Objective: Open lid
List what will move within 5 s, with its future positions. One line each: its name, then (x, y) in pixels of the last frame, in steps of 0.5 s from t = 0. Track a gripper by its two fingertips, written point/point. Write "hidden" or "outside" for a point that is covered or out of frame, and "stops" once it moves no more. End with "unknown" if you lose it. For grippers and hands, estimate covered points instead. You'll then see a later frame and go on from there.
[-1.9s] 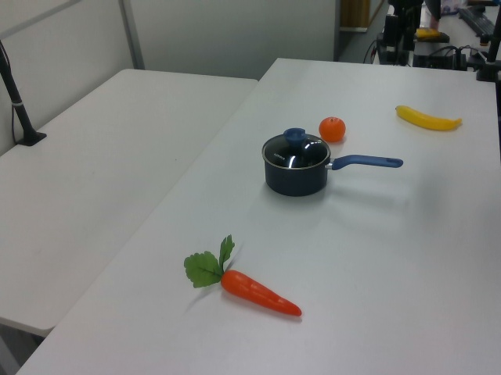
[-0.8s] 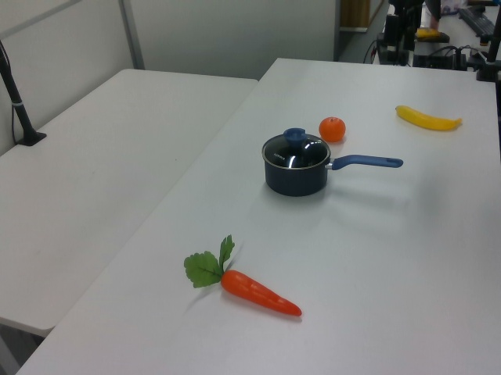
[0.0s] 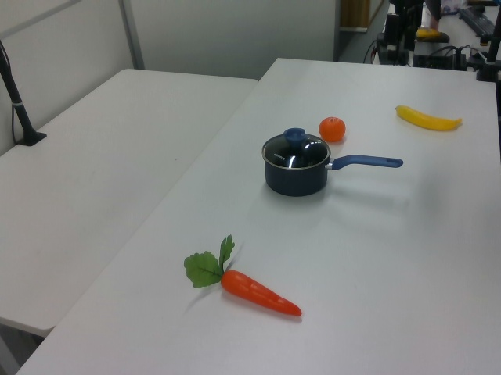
glass lid with blue knob: (296, 149) (296, 149) (296, 149) (296, 149) (296, 149) (296, 149) (296, 149) (298, 149) (301, 146) (316, 125) (331, 103)
gripper: (407, 49)/(392, 60) (407, 48)/(391, 59) (385, 58)/(360, 67) (339, 92)/(305, 93) (317, 125)/(283, 127) (314, 131)/(281, 133) (313, 133)/(283, 136) (310, 138)/(286, 140) (308, 137)/(287, 139) (321, 112)/(301, 116) (337, 91)/(320, 96)

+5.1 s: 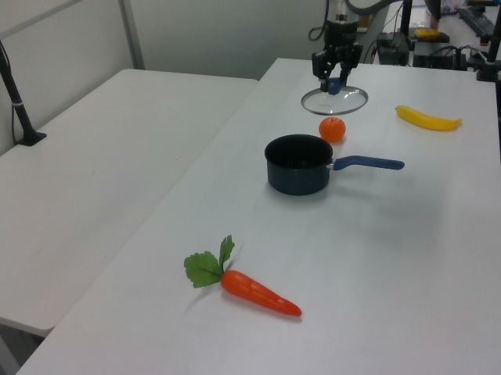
glass lid with blue knob: (334, 98) (351, 98) (369, 115) (376, 131) (373, 140) (370, 145) (370, 149) stops
gripper: (340, 87)/(324, 92) (354, 86)/(341, 93) (376, 100)/(365, 106) (378, 122)/(368, 128) (378, 128)/(367, 135) (373, 134)/(363, 141) (374, 136)/(363, 144) (375, 138)/(363, 147) (377, 133)/(360, 145) (376, 102)/(360, 113) (377, 78)/(364, 91)

